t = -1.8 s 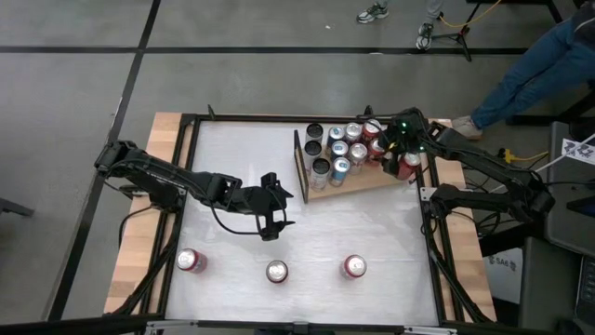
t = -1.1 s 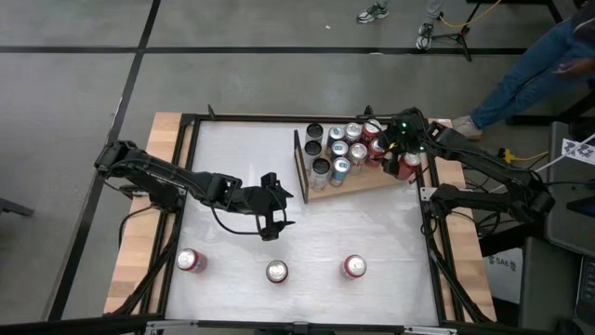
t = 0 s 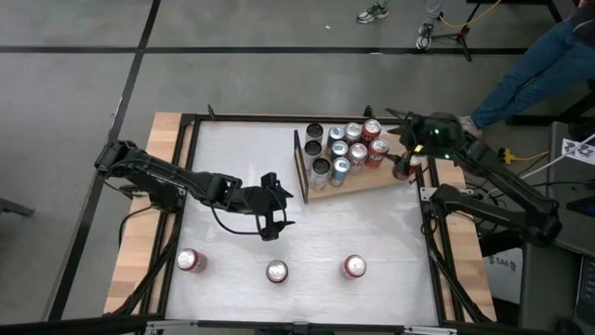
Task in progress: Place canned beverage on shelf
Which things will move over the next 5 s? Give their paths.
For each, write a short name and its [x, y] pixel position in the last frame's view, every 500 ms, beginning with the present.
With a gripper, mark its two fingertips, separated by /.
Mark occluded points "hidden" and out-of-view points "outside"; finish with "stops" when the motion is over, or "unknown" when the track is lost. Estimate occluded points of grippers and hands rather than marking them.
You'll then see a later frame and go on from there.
red soda can: [277, 272] [277, 272] [277, 272] [277, 272] [277, 272] [277, 272] [278, 271] [279, 270] [284, 265] [293, 255] [306, 238]
robot's left gripper: [293, 197]/[294, 221] [293, 197]/[295, 221] [292, 210]/[291, 235] [284, 234]/[281, 259] [262, 249]/[264, 273] [264, 266]/[268, 289] [268, 270]/[274, 292] [275, 259]/[282, 281] [280, 255]/[284, 275] [294, 250]/[292, 268] [309, 232]/[304, 249]
robot's right gripper: [381, 153]/[388, 132] [379, 160]/[383, 142] [379, 170]/[379, 152] [380, 173]/[378, 156] [373, 181]/[369, 161] [370, 199]/[363, 176] [360, 214]/[352, 191] [354, 222]/[344, 198] [352, 223]/[343, 199] [346, 223]/[338, 199] [342, 223]/[334, 200]

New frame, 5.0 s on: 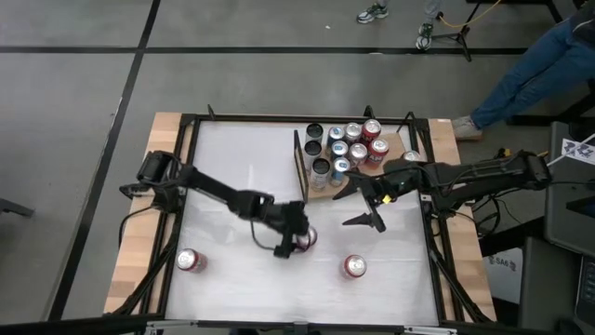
robot's left gripper: [309, 232]/[304, 249] [319, 223]/[312, 240] [315, 227]/[308, 243] [315, 231]/[307, 247] [316, 226]/[309, 245] [317, 225]/[309, 244] [309, 219]/[302, 239] [288, 203]/[284, 225] [271, 204]/[268, 226] stops
robot's right gripper: [342, 223]/[334, 200] [340, 224]/[332, 201] [339, 223]/[331, 200] [340, 223]/[331, 200] [340, 223]/[331, 200] [340, 223]/[331, 200] [339, 223]/[330, 199] [336, 230]/[327, 204] [319, 242]/[312, 217] [313, 245]/[307, 221] [311, 245]/[306, 221]

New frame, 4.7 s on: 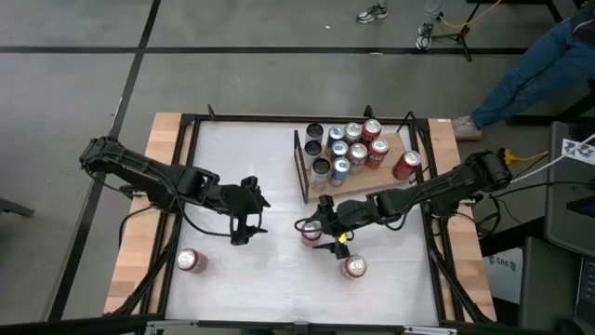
red soda can: [311, 234] [311, 234] [311, 234] [311, 234] [311, 234] [322, 232] [349, 194] [377, 159] [401, 141] [406, 133] [403, 131]
robot's right gripper: [312, 246]/[306, 223] [312, 243]/[307, 220] [311, 244]/[307, 222] [311, 243]/[307, 224] [311, 244]/[307, 226] [322, 240]/[316, 220] [351, 207]/[350, 186] [373, 166]/[377, 146] [398, 145]/[407, 128] [402, 135]/[413, 119] [398, 129]/[408, 114]

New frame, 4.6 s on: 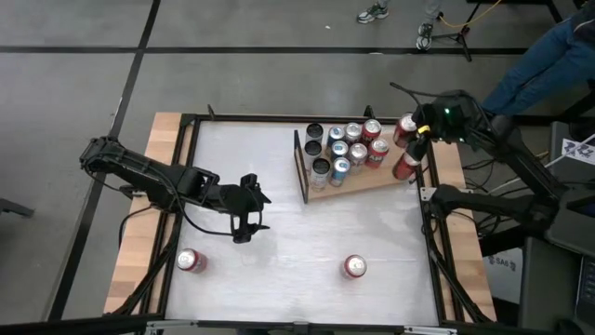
red soda can: [406, 131] [403, 131] [399, 131] [397, 134] stops
robot's right gripper: [401, 134]/[412, 118] [397, 128]/[408, 114] [392, 133]/[402, 120] [389, 137]/[400, 125] stops

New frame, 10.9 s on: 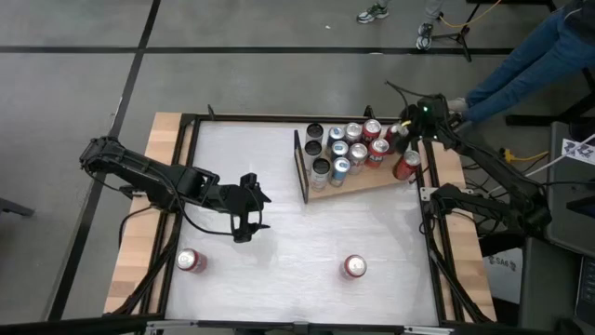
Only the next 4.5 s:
robot's right gripper: [390, 133]/[404, 119] [391, 143]/[403, 130] [398, 149]/[408, 135] [409, 164]/[413, 155] [400, 165]/[400, 161] [399, 144]/[399, 144] [377, 139]/[377, 138] [372, 172]/[372, 172] [387, 203]/[387, 203] [403, 199]/[403, 199]

